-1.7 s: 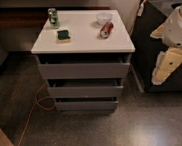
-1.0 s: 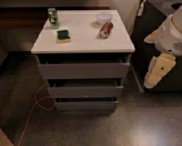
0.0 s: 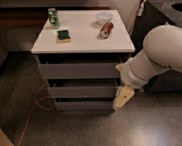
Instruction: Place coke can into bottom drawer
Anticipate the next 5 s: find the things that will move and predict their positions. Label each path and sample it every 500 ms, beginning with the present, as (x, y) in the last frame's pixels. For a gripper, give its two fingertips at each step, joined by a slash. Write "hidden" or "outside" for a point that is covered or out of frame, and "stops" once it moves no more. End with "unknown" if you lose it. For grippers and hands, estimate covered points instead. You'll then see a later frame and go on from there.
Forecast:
robot gripper: (116, 67)/(115, 108) (111, 73)/(111, 112) (106, 78)/(107, 115) (102, 83)/(103, 118) (100, 89)/(102, 121) (99, 93)/(100, 123) (98, 96)/(99, 124) (98, 98)/(99, 124) (97, 100)/(98, 125) (97, 100)/(98, 124) (97, 101)/(98, 123)

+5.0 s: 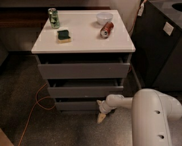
gray drawer: (86, 94) (86, 94) (86, 94) (86, 94) (86, 94) (86, 94) (86, 94) (86, 94) (86, 95) (86, 97) (86, 98)
robot gripper: (97, 101)/(98, 123) (97, 100)/(98, 121) (98, 99)/(98, 120) (99, 99)/(98, 118) (101, 98)/(98, 116) (100, 98)/(97, 114) (99, 99)/(97, 110) (97, 100)/(96, 107) (97, 102)/(96, 107) (97, 103)/(96, 109) (96, 105)/(96, 110)

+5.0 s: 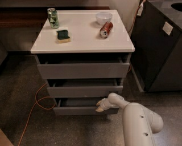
gray drawer: (86, 98) (86, 98) (86, 98) (86, 98) (86, 99) (86, 99) (86, 102) (86, 105) (86, 107) stops
robot gripper: (96, 105)/(96, 110) (96, 105)/(96, 111) (96, 105)/(95, 111) (96, 105)/(95, 111) (96, 106)/(95, 111) (95, 106)/(95, 112) (94, 110)/(94, 115) (93, 114)/(93, 119) (93, 118)/(93, 123) stops

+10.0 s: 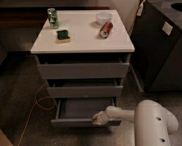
gray drawer: (86, 107) (86, 108) (86, 108) (86, 108) (86, 110) (86, 112) (86, 115) (86, 116) (86, 118) (86, 119) (86, 119)
robot gripper: (93, 118)/(93, 123) (92, 118)/(92, 126) (93, 112)/(93, 132) (92, 116)/(92, 130) (92, 119)/(92, 130) (92, 123)/(92, 132) (92, 126)/(92, 134) (92, 128)/(91, 135) (91, 129)/(91, 137) (91, 130)/(91, 140) (89, 131)/(90, 145)

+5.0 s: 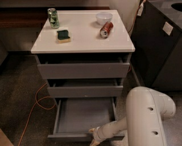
robot gripper: (89, 131)/(90, 145) (88, 123)/(92, 145) (88, 118)/(93, 145) (88, 113)/(94, 143) (88, 111)/(94, 142) (89, 107)/(96, 138) (90, 100)/(99, 131) (90, 95)/(101, 126) (91, 89)/(103, 121) (91, 81)/(106, 115) (92, 78)/(107, 114)

